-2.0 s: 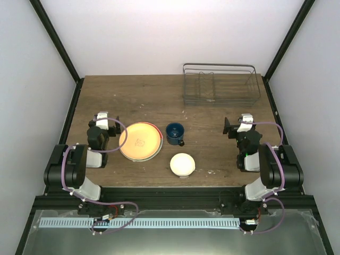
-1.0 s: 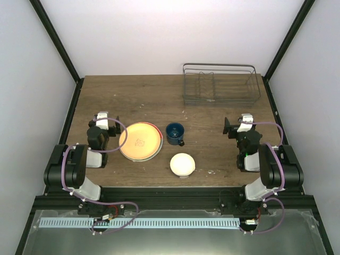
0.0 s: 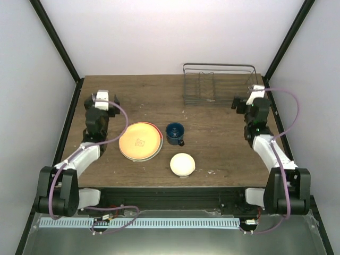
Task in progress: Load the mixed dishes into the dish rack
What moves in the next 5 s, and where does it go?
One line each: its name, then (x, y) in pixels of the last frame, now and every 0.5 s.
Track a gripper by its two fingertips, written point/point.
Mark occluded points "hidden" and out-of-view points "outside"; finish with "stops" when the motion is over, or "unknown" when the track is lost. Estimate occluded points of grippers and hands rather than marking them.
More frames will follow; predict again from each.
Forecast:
wire dish rack: (221, 86) (221, 86) (221, 86) (221, 86) (221, 86) (220, 86) (213, 90) (202, 96) (199, 98) (198, 99) (197, 100)
robot's left gripper: (94, 94)/(115, 95) (90, 69)/(112, 70) (97, 78)/(117, 79) (103, 84)/(121, 84) (103, 84)/(122, 85) (105, 88)/(123, 88) (106, 89)/(125, 89) stops
robot's right gripper: (236, 93)/(257, 95) (236, 56)/(256, 60) (217, 74)/(235, 78) (200, 83)/(216, 86) (200, 89)/(217, 91) (197, 97)/(213, 98) (189, 104)/(206, 105) (176, 112)/(193, 110) (176, 114)/(193, 111) stops

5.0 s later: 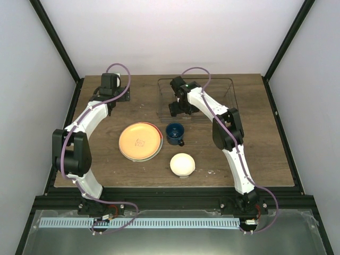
dark blue mug: (175, 134) (175, 134) (175, 134) (175, 134) (175, 134) (175, 134) (177, 135) (178, 137) (178, 124) (170, 96) (177, 77)
robot's left gripper: (108, 90)/(126, 90) (109, 90)/(127, 90) (131, 101)/(150, 104) (156, 123)/(173, 125) (159, 131)/(175, 133) (163, 132)/(176, 134) (168, 131)/(174, 132) (170, 133)/(172, 133) (172, 121)/(172, 121) (158, 92)/(159, 92) (167, 75)/(168, 75)
robot's right gripper: (174, 115)/(191, 111) (173, 109)/(190, 105) (192, 80)/(212, 81) (212, 80)/(231, 82) (222, 76)/(243, 79) (223, 83)/(243, 86) (223, 85)/(243, 88) (221, 86)/(242, 89) (208, 89)/(226, 92) (204, 88)/(210, 95) (203, 86)/(202, 94)

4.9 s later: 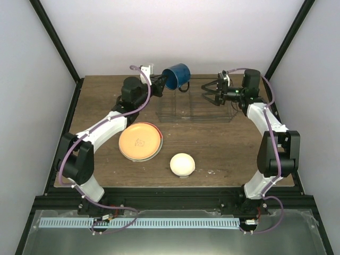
dark blue mug: (177, 77) (180, 78) (182, 80) (183, 82) (184, 81) (197, 72) (210, 77) (214, 91) (217, 94) (219, 96) (219, 97)
robot's left gripper: (166, 75)/(167, 76) (171, 77)/(171, 77) (173, 78)/(173, 78) (174, 80)/(175, 81) (171, 81)/(175, 82) (156, 89)/(167, 91) (138, 75)/(154, 76) (137, 84)/(152, 87) stops
robot's right gripper: (203, 87)/(202, 95) (195, 87)/(193, 95) (192, 86)/(190, 93) (190, 90)/(190, 92) (190, 90)/(189, 92) (201, 77)/(201, 79) (213, 85)/(214, 86) (216, 98)/(218, 99) (220, 99)/(222, 99) (220, 101)/(222, 101) (215, 102)/(227, 101)

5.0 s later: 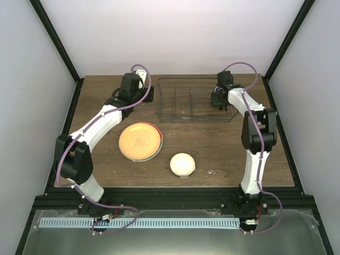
robot's left gripper: (139, 86)/(153, 89) (162, 111)/(175, 118) (159, 147)/(171, 156) (165, 153)/(176, 161) (171, 158)/(179, 165) (173, 161)/(176, 164) (175, 155)/(175, 155) (179, 148)/(180, 149) (186, 153)/(186, 154) (185, 152)/(186, 157) (182, 146)/(184, 156)
robot's right gripper: (215, 102)/(228, 101) (215, 95)/(232, 95) (219, 87)/(240, 89) (220, 77)/(241, 80) (221, 77)/(242, 80) (221, 78)/(242, 82) (221, 81)/(242, 84) (222, 82)/(243, 85) stops

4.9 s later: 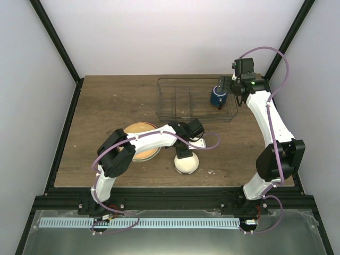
cream and teal bowl: (186, 163) (186, 163) (187, 163) (187, 166) (186, 169) (181, 151) (173, 110) (175, 97) (177, 100) (181, 102) (182, 103)
robot's left gripper: (183, 146)/(186, 156) (173, 150)/(179, 158) (174, 158)/(179, 163) (177, 161)/(179, 164) (179, 162)/(180, 162) (173, 145)/(173, 145) (157, 96)/(158, 97) (168, 88)/(169, 88) (169, 93)/(169, 93) (173, 95)/(174, 95) (174, 96)/(175, 96)
robot's right gripper: (221, 84)/(242, 86) (220, 84)/(241, 86) (219, 84)/(240, 87) (219, 86)/(240, 88) (219, 86)/(240, 88) (215, 87)/(233, 91) (203, 87)/(214, 92) (190, 96)/(198, 100) (185, 101)/(194, 105) (181, 101)/(189, 104) (181, 101)/(186, 103)

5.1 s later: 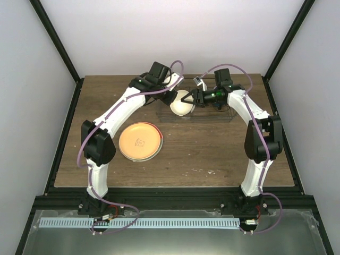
cream and teal bowl: (182, 103) (183, 104) (184, 98) (202, 100) (203, 103) (207, 106) (209, 109) (209, 109) (208, 110) (204, 112) (201, 112)
robot's left gripper: (174, 96)/(175, 96) (174, 97)/(176, 98) (162, 93)/(177, 102) (140, 80)/(158, 87) (136, 88)/(154, 95) (130, 86)/(149, 92) (130, 87)/(149, 92) (130, 87)/(149, 93) (131, 88)/(150, 94) (132, 90)/(150, 95) (133, 90)/(151, 96)
robot's right gripper: (181, 101)/(186, 103) (181, 102)/(186, 104) (183, 95)/(189, 97) (197, 98)/(208, 98) (197, 103)/(210, 99) (204, 105)/(216, 99) (208, 109)/(219, 103) (211, 108)/(220, 102) (205, 114)/(219, 104) (199, 114)/(213, 105) (196, 115)/(211, 105)

